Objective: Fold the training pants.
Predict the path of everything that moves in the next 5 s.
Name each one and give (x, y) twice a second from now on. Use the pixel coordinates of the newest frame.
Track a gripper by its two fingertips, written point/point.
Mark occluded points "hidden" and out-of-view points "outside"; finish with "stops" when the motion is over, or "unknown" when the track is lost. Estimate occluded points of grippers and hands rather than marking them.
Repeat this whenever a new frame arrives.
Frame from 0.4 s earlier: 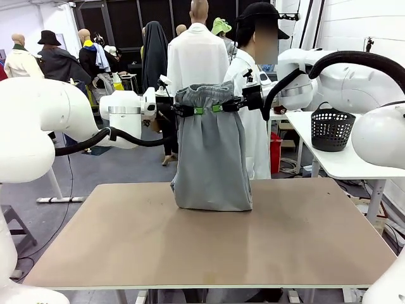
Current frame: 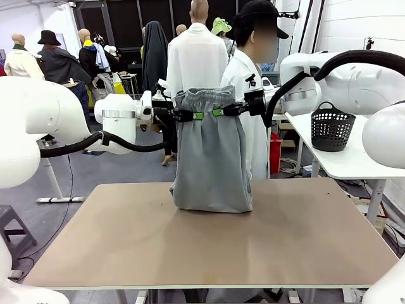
grey training pants: (211, 155) (211, 162) (211, 169) (211, 176) (211, 183) (210, 194) (210, 204) (210, 210) (210, 211) stops
left gripper: (203, 116)/(202, 115) (204, 127)/(203, 126) (205, 137)/(204, 136) (205, 147)/(204, 145) (205, 158)/(203, 157) (204, 174)/(202, 173) (204, 183)/(202, 182) (205, 189)/(204, 189) (205, 189)/(204, 189) (205, 191)/(204, 190) (206, 194)/(205, 193)
right gripper: (213, 113)/(214, 113) (214, 125)/(216, 124) (216, 136)/(217, 135) (217, 146)/(218, 144) (217, 156)/(218, 155) (217, 172)/(219, 171) (218, 182)/(220, 181) (220, 189)/(221, 188) (218, 189)/(219, 189) (218, 191)/(219, 190) (220, 194)/(221, 193)

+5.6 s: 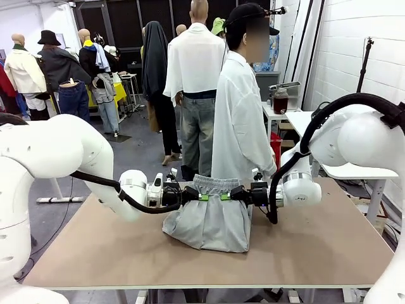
left gripper: (208, 198)/(207, 198) (209, 199)/(207, 199) (208, 198)/(207, 198) (210, 197)/(209, 197) (208, 196)/(207, 199) (206, 195)/(204, 202) (204, 193)/(201, 206) (198, 191)/(193, 205) (184, 183)/(178, 198) (181, 180)/(176, 195) (178, 178)/(173, 192)
right gripper: (221, 197)/(222, 197) (220, 198)/(222, 198) (220, 197)/(221, 197) (222, 196)/(223, 196) (223, 196)/(225, 199) (225, 195)/(228, 203) (227, 191)/(232, 206) (241, 193)/(255, 207) (249, 174)/(263, 189) (250, 172)/(264, 187) (250, 171)/(265, 185)

